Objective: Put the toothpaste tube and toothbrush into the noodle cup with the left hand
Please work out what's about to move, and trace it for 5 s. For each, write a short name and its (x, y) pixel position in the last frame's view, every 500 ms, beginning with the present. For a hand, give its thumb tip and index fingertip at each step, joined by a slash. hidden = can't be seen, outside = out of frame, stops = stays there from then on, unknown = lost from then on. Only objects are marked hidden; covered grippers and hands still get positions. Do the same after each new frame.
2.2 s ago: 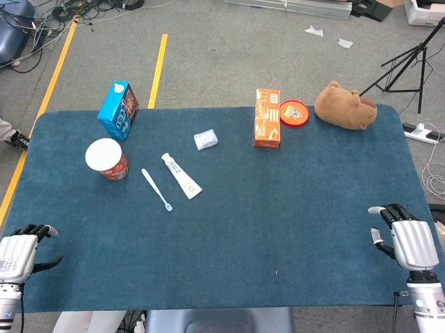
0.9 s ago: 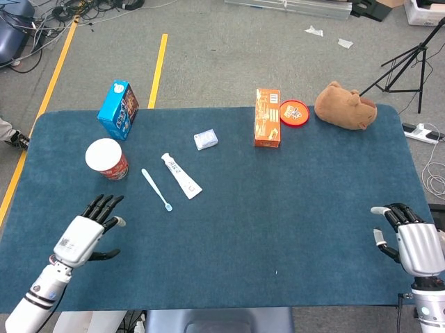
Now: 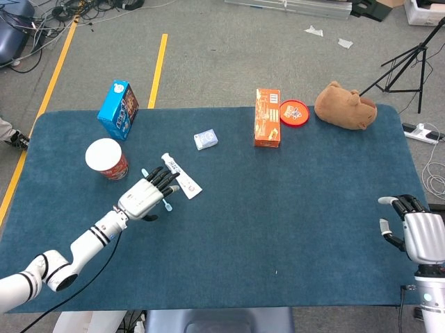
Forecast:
left robot hand: (157, 217)/(178, 188) (163, 200)/(184, 175) (169, 186)/(189, 166) (175, 187)/(197, 170) (179, 189)/(202, 175) (177, 187)/(198, 174) (177, 187)/(197, 176) (177, 185)/(195, 176) (177, 184)/(191, 176) (176, 183)/(188, 176) (175, 184)/(186, 177)
right robot hand: (383, 220)/(379, 200) (396, 214)/(393, 194) (404, 209)/(402, 190) (406, 208)/(404, 189) stops

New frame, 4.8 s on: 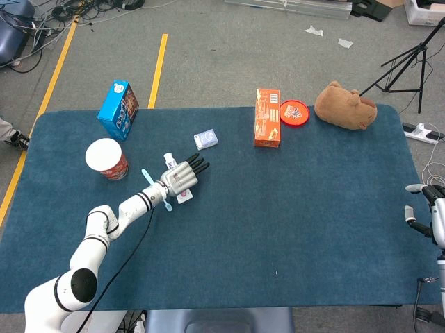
white toothpaste tube: (178, 179) (179, 180) (183, 180) (187, 175) (189, 169) (190, 163) (189, 155) (181, 147) (164, 141) (144, 136) (125, 134)
left robot hand: (175, 183)/(186, 177) (176, 185)/(187, 178) (179, 187)/(191, 178) (186, 187)/(196, 172) (192, 182)/(200, 162) (195, 174)/(197, 154) (191, 165)/(190, 147) (186, 157)/(180, 139) (171, 149)/(163, 132) (153, 145)/(142, 127) (136, 141)/(122, 124)
right robot hand: (408, 207)/(407, 188) (407, 207)/(405, 188) (405, 207)/(403, 189) (404, 208)/(401, 189) (402, 208)/(399, 190) (400, 209)/(397, 191) (399, 209)/(396, 191) (395, 212)/(392, 193) (391, 215)/(387, 195) (389, 216)/(385, 197) (387, 217)/(383, 198)

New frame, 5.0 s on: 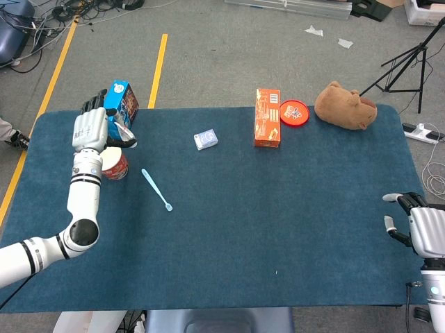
white toothpaste tube: (125, 134) (108, 136) (96, 138) (90, 143) (92, 148) (92, 149) (94, 153) (99, 157) (102, 158) stops
left robot hand: (136, 141)/(122, 124) (118, 143)/(104, 126) (106, 145)/(92, 128) (100, 148)/(86, 134) (102, 152)/(88, 139) (101, 153)/(87, 141) (102, 157)/(89, 144) (107, 162)/(95, 149) (111, 164)/(99, 151) stops

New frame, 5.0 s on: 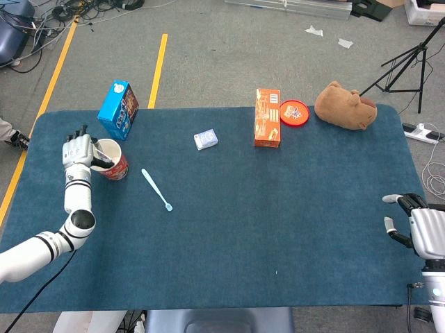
white toothpaste tube: (105, 159) (112, 160) (116, 160) (114, 159) (114, 159) (114, 159) hidden (114, 159) stops
left robot hand: (113, 164)/(102, 151) (113, 164)/(103, 148) (112, 165)/(103, 148) (112, 164)/(103, 147) (111, 163)/(102, 144) (116, 167)/(109, 145) (129, 192)/(133, 167) (134, 200)/(146, 176) (145, 203)/(162, 184) (154, 203)/(174, 186) (158, 205)/(180, 187)
right robot hand: (387, 218)/(383, 198) (387, 218)/(383, 198) (387, 218)/(383, 198) (387, 218)/(383, 199) (385, 219)/(381, 200) (385, 219)/(381, 200) (385, 220)/(381, 200) (389, 218)/(385, 199) (393, 215)/(389, 196) (395, 213)/(392, 194) (396, 213)/(393, 194)

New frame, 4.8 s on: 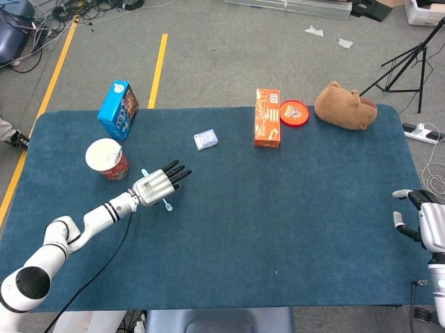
left robot hand: (158, 203)/(179, 186) (159, 207)/(182, 189) (162, 210)/(186, 190) (166, 210)/(190, 190) (171, 208)/(194, 188) (175, 204)/(197, 183) (180, 198)/(200, 177) (168, 197)/(184, 176) (157, 197)/(171, 175) (155, 198)/(167, 178) (157, 197)/(166, 182)
right robot hand: (396, 212)/(394, 194) (395, 213)/(391, 195) (395, 213)/(392, 195) (396, 213)/(393, 194) (396, 214)/(392, 195) (396, 214)/(392, 195) (396, 214)/(392, 195) (392, 215)/(388, 196) stops

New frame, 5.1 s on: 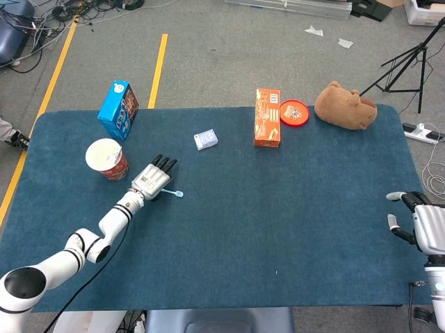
light blue toothbrush: (158, 189) (158, 189) (158, 189) (157, 189) (157, 189) (158, 188) (163, 185) (165, 174) (157, 148) (151, 138) (143, 128)
left robot hand: (158, 197)/(166, 182) (158, 196)/(164, 185) (159, 195)/(163, 186) (159, 195)/(163, 186) (160, 194)/(164, 185) (163, 193)/(166, 182) (168, 188)/(168, 180) (169, 177)/(167, 169) (161, 151)/(157, 143) (155, 140)/(151, 133) (146, 131)/(142, 123)

